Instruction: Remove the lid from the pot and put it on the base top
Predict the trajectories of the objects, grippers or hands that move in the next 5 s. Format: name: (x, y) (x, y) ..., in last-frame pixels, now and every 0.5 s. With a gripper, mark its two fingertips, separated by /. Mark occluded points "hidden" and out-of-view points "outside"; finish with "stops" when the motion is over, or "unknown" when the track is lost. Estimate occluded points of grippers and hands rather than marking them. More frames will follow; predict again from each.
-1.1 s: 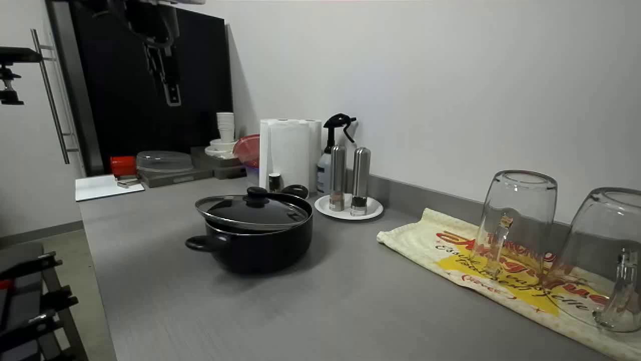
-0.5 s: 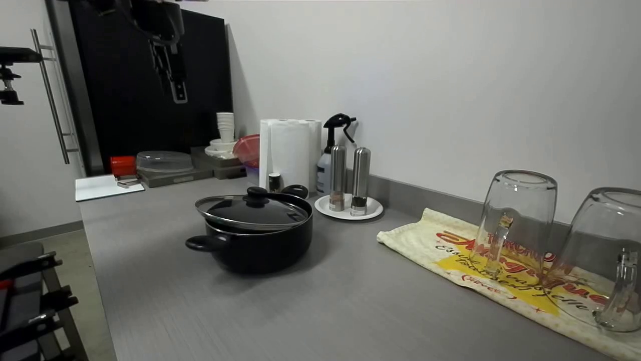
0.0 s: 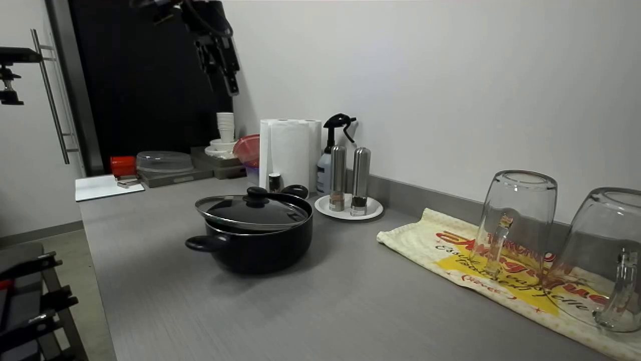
gripper: (236, 95)/(221, 93) (268, 122)/(250, 120) (267, 143)/(251, 140) (256, 166)/(241, 160) (265, 191)/(250, 183) (283, 195)/(267, 187) (287, 196)/(271, 188) (286, 189)/(270, 183) (275, 192)/(260, 185) (267, 197)/(253, 189) (263, 199)/(250, 191)

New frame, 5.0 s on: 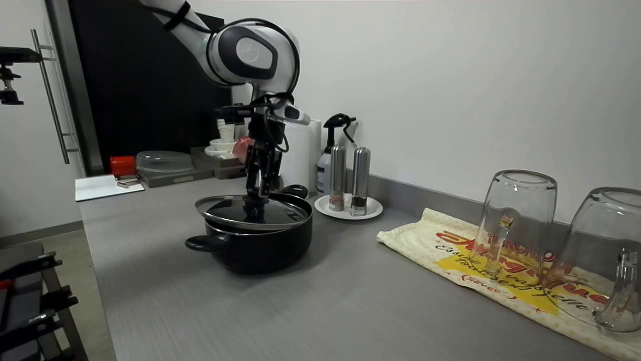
glass pot lid with black knob: (252, 211) (253, 209) (264, 197) (282, 167) (255, 155) (230, 159) (210, 178) (203, 191) (200, 199) (197, 206) (191, 210)
gripper: (263, 199)/(250, 191) (260, 200)/(252, 196) (273, 188)/(264, 185) (291, 155)/(282, 154) (261, 143)/(252, 141) (235, 148)/(226, 146) (217, 170)/(207, 167) (208, 184)/(198, 181) (209, 190)/(197, 188) (207, 196)/(194, 195) (201, 201)/(188, 199)

